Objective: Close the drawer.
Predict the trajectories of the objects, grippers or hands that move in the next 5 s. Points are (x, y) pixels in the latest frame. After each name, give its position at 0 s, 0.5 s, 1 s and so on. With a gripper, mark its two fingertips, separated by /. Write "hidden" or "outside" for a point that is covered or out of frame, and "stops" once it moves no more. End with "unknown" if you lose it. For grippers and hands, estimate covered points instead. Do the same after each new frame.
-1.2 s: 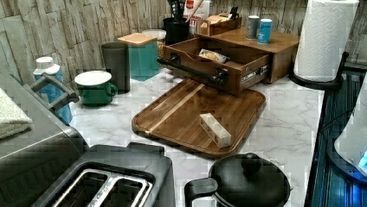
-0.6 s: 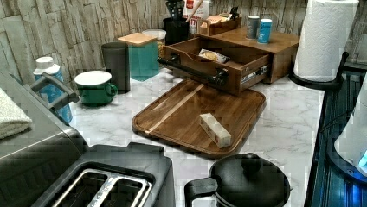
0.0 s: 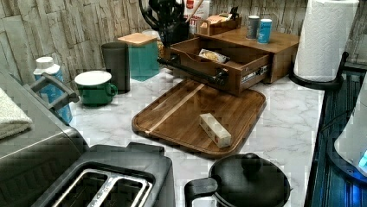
wooden drawer with black handle: (216, 63) (216, 63) (216, 63) (216, 63) (216, 63) (216, 63) (216, 63) (220, 61) (232, 55) (240, 52) (246, 49)
black robot gripper: (165, 46)/(169, 46) (168, 65)/(172, 64) (168, 68)/(171, 67) (167, 71)/(170, 71) (166, 74)/(170, 74) (172, 80)/(175, 79) (178, 86)/(181, 85) (185, 84)/(188, 83) (197, 74)/(200, 74) (206, 68)/(209, 67) (213, 63)/(217, 63)

